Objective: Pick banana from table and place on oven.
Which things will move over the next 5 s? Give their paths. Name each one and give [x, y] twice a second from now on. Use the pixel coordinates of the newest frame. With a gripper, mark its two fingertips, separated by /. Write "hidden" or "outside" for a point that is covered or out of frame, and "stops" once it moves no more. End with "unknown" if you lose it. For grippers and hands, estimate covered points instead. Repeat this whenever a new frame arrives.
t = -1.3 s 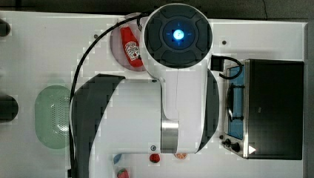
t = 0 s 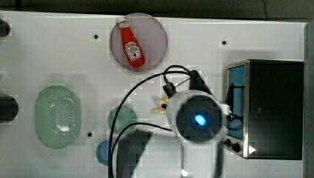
peeled toy banana: [162, 105] [162, 105] [162, 105] [162, 105] [162, 105] [164, 103] [187, 96] [216, 95] [252, 107] [271, 113] [266, 105]
gripper: [187, 118]/[172, 94] [179, 123]/[167, 104] [178, 109]/[167, 91] [175, 114]/[167, 101] [171, 108]/[167, 102] [174, 105]/[168, 97] [184, 106]/[177, 95] [239, 92]/[232, 80] [295, 112]/[288, 102] [298, 124]/[290, 113] [289, 117]/[272, 97]

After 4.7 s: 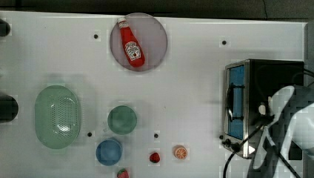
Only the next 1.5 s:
peeled toy banana: [267, 109] [265, 103] hidden hidden
gripper: [291, 120]/[280, 107] [292, 118]/[274, 98] [283, 124]/[261, 101] [194, 106]/[171, 77]

